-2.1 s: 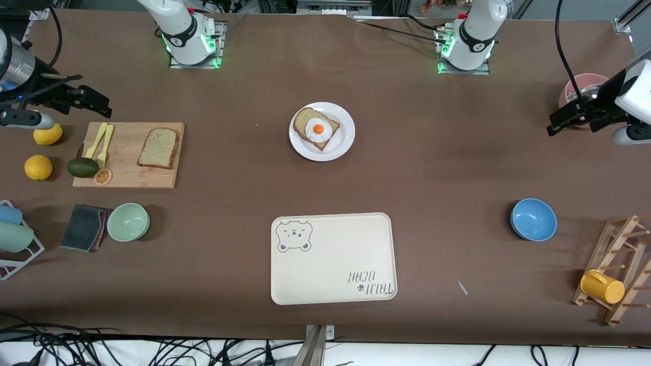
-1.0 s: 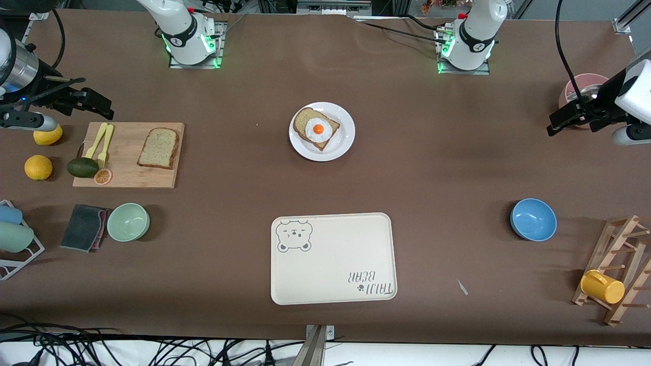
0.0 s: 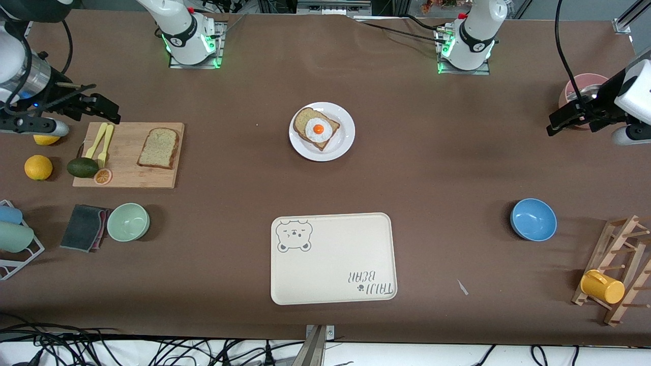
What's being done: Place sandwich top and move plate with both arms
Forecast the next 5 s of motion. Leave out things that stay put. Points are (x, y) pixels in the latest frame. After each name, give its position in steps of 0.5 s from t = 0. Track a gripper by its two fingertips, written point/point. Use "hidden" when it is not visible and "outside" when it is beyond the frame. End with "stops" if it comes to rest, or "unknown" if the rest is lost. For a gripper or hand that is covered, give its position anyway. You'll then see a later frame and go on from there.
robot's right gripper: (82, 118)/(117, 120) (108, 134)/(141, 136) (139, 142)/(167, 142) (162, 147)/(186, 148) (166, 148)/(184, 149) (168, 148)/(183, 149) (168, 148)/(177, 149) (172, 148)/(174, 148) (170, 146)/(171, 146) (161, 147)/(162, 147) (153, 146)/(163, 147)

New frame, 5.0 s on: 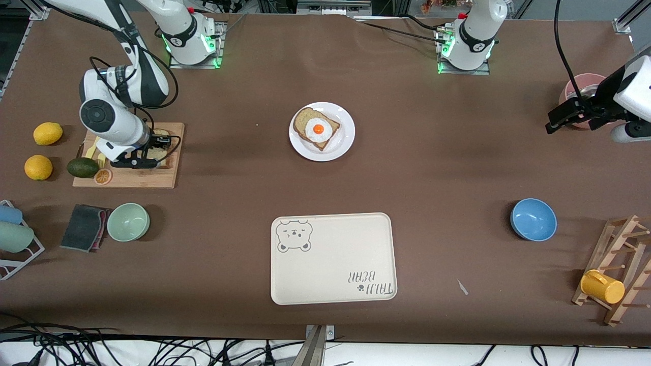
plain bread slice: (159, 148) (159, 148) (159, 148) (159, 148) (158, 149) (170, 150) (247, 138) (286, 133) (310, 130) (323, 129) (323, 129)
robot's right gripper: (152, 147)/(163, 147) (156, 149)/(172, 150) (160, 149)/(171, 150) (164, 150)/(167, 150) (158, 148)/(159, 148) (175, 145)/(177, 146) (251, 130)/(253, 130) (316, 116)/(318, 116) (328, 121)/(329, 121) (317, 124)/(337, 131) (260, 153)/(289, 166)

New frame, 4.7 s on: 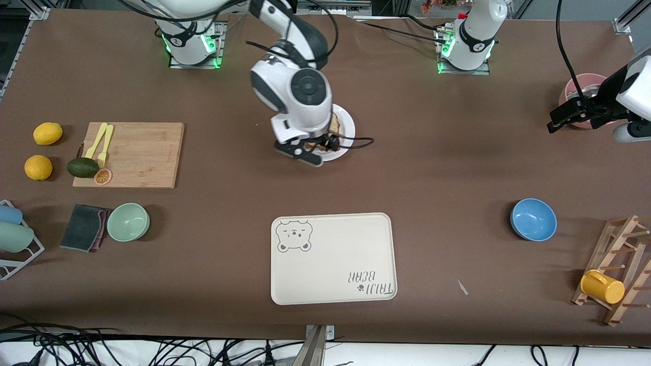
robot's right gripper: (298, 137)/(325, 148) (220, 165)/(251, 176) (114, 162)/(147, 171) (68, 138)/(103, 148) (45, 123)/(81, 130) (58, 130)/(95, 133) (63, 130)/(100, 131) (63, 129)/(101, 129) (65, 127)/(102, 128) stops

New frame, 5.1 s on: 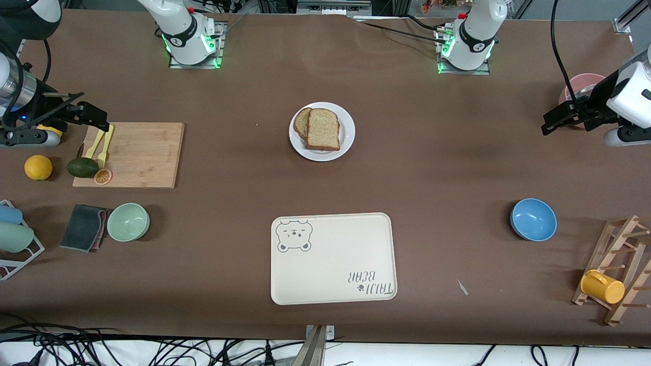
robot's left gripper: (544, 131)/(584, 127) (545, 131)/(584, 127) (546, 130)/(585, 127) (547, 130)/(586, 127) (547, 131)/(586, 127) (547, 131)/(586, 127) (546, 131)/(584, 127) (535, 138)/(572, 129) (516, 155)/(546, 149) (472, 163)/(495, 161) (415, 152)/(432, 155)

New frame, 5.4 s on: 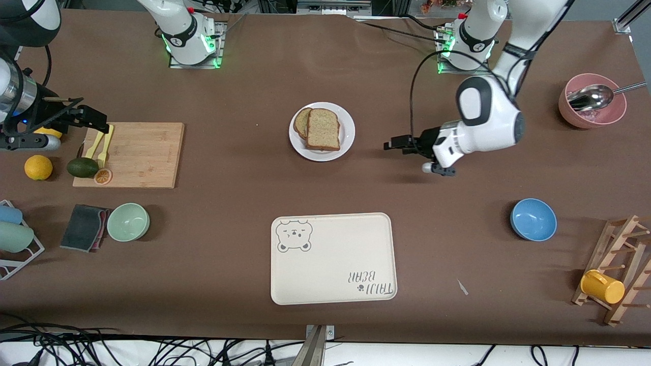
plain bread slice: (323, 129) (323, 129) (323, 129) (323, 129) (321, 129) (320, 134) (320, 144) (322, 161) (325, 193) (329, 225) (334, 252)
white plate: (321, 131) (321, 131) (321, 131) (321, 131) (320, 131) (320, 136) (320, 146) (322, 163) (324, 193) (327, 224) (332, 251)
bread slice with fried egg: (316, 128) (316, 128) (316, 128) (316, 128) (314, 128) (314, 132) (314, 141) (315, 159) (316, 190) (318, 221) (322, 248)
robot's left gripper: (383, 146)/(400, 151) (356, 135)/(372, 140) (348, 130)/(363, 135) (340, 125)/(352, 130) (342, 126)/(346, 127) (343, 126)/(344, 127) (344, 135)/(345, 135) (344, 153)/(345, 153) (350, 179)/(351, 179) (350, 209)/(350, 209) (353, 230)/(353, 230)
robot's right gripper: (69, 130)/(106, 130) (69, 130)/(106, 130) (69, 130)/(106, 130) (69, 130)/(106, 130) (69, 130)/(106, 130) (65, 130)/(103, 130) (62, 129)/(100, 127) (59, 126)/(96, 125) stops

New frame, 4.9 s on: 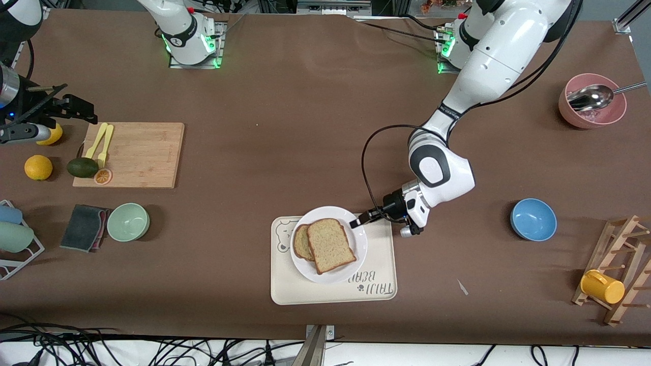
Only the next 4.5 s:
plain bread slice: (331, 246) (336, 260) stops
white plate: (329, 245) (334, 258) stops
bread slice with fried egg: (319, 242) (325, 256) stops
robot's left gripper: (350, 225)/(351, 225) (353, 240)/(354, 240) (351, 243)/(358, 240) (354, 237)/(368, 234) (378, 211)/(395, 212) (426, 179)/(445, 186) (469, 154)/(496, 158) (516, 144)/(549, 143) (521, 137)/(555, 135) (536, 127)/(574, 123)
robot's right gripper: (57, 125)/(95, 121) (57, 126)/(95, 122) (56, 128)/(94, 124) (54, 128)/(92, 124) (53, 128)/(91, 124) (51, 127)/(89, 125) (49, 132)/(88, 132) (59, 135)/(95, 135) stops

